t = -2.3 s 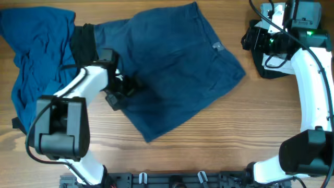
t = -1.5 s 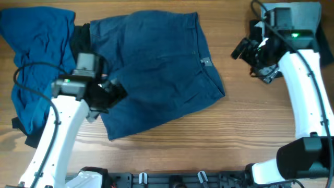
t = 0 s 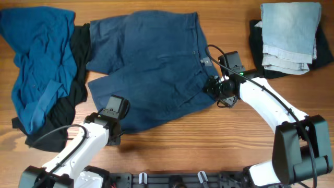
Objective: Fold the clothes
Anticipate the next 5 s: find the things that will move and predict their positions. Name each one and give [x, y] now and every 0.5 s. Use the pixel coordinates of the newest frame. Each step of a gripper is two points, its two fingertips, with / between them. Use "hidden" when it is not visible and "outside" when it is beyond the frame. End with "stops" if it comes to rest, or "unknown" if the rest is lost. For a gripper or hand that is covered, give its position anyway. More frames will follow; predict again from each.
dark blue shorts: [150, 69] [161, 72] [172, 73] [178, 72] [185, 71] [189, 70] [194, 68] [189, 68] [174, 69] [169, 69] [169, 69]
robot's left gripper: [110, 132]/[110, 132] [111, 131]/[111, 131] [107, 118]/[107, 118] [115, 82]/[115, 82] [125, 40]/[125, 40] [131, 35]/[138, 27] [125, 60]/[147, 52] [134, 65]/[134, 65] [106, 72]/[106, 72] [128, 51]/[133, 51] [151, 46]/[151, 46]
robot's right gripper: [204, 90]/[220, 100] [212, 98]/[212, 98] [238, 108]/[238, 108] [244, 90]/[244, 91] [243, 62]/[243, 63] [250, 55]/[255, 63] [240, 75]/[259, 89] [231, 79]/[251, 92] [222, 70]/[241, 80] [198, 53]/[200, 53] [191, 55]/[191, 55]

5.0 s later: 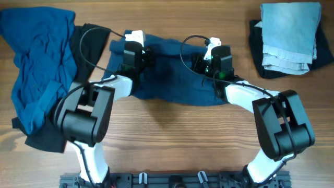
dark blue shorts: [169, 69] [169, 69] [170, 69] [171, 69] [170, 69] [171, 69] [173, 68] [167, 66] [161, 63] [177, 60] [171, 57]
robot's left gripper: [150, 47]/[150, 47] [139, 37]/[139, 37] [127, 46]/[136, 44] [116, 64]/[119, 63] [119, 64]/[119, 64] [121, 63]/[121, 63] [154, 72]/[154, 72] [154, 72]/[154, 72] [119, 62]/[131, 61] [120, 61]/[133, 60] [132, 63]/[138, 63]
robot's right gripper: [191, 55]/[191, 55] [199, 54]/[200, 54] [223, 56]/[237, 63] [223, 74]/[239, 81] [216, 73]/[229, 79] [220, 81]/[221, 81] [234, 68]/[234, 69] [163, 61]/[163, 61] [166, 50]/[166, 50] [230, 49]/[230, 49] [185, 47]/[185, 47]

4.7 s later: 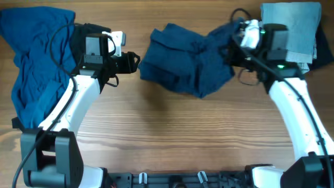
dark blue shorts: [190, 59] [165, 53] [160, 49] [160, 51] [168, 52] [180, 53] [185, 54] [188, 55] [192, 53] [192, 50] [204, 43]
robot's left gripper: [127, 59]/[140, 59] [137, 64]/[137, 64] [138, 63]/[138, 63] [92, 48]/[93, 48] [122, 58]/[138, 58] [178, 83]/[191, 79] [137, 51]/[153, 45] [127, 51]/[146, 45] [127, 52]/[145, 46] [126, 53]/[145, 47] [124, 55]/[144, 49]
robot's right gripper: [219, 49]/[219, 49] [179, 48]/[180, 48] [146, 43]/[158, 43] [163, 47]/[182, 47] [188, 54]/[208, 56] [200, 47]/[220, 51] [195, 76]/[214, 89] [179, 77]/[196, 87] [216, 63]/[226, 70] [191, 75]/[205, 85] [204, 70]/[205, 71]

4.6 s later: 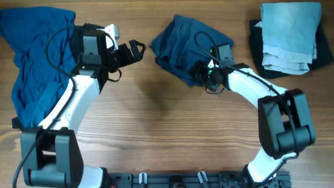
dark blue shorts: [191, 49] [208, 42] [238, 32] [276, 23] [283, 21] [288, 25] stops
robot's left gripper: [126, 53]/[145, 47] [124, 56]/[143, 49] [124, 56]/[143, 49] [124, 56]/[143, 49] [124, 56]/[143, 49] [124, 55]/[143, 48] [90, 53]/[116, 44] [84, 63]/[107, 48] stops
robot's right gripper: [189, 73]/[202, 83] [212, 74]/[213, 74] [243, 33]/[243, 33] outside [300, 8]/[300, 8] [315, 10]/outside [214, 15]/[240, 10] [192, 47]/[216, 60] [225, 40]/[254, 45] [228, 97]/[254, 91] [228, 100]/[254, 94]

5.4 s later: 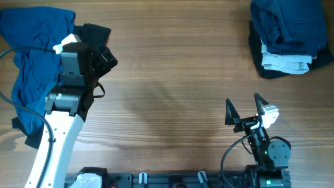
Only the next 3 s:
robot's left gripper: [85, 65]/[107, 49] [80, 72]/[110, 73] [96, 95]/[121, 99] [93, 100]/[117, 100] stops

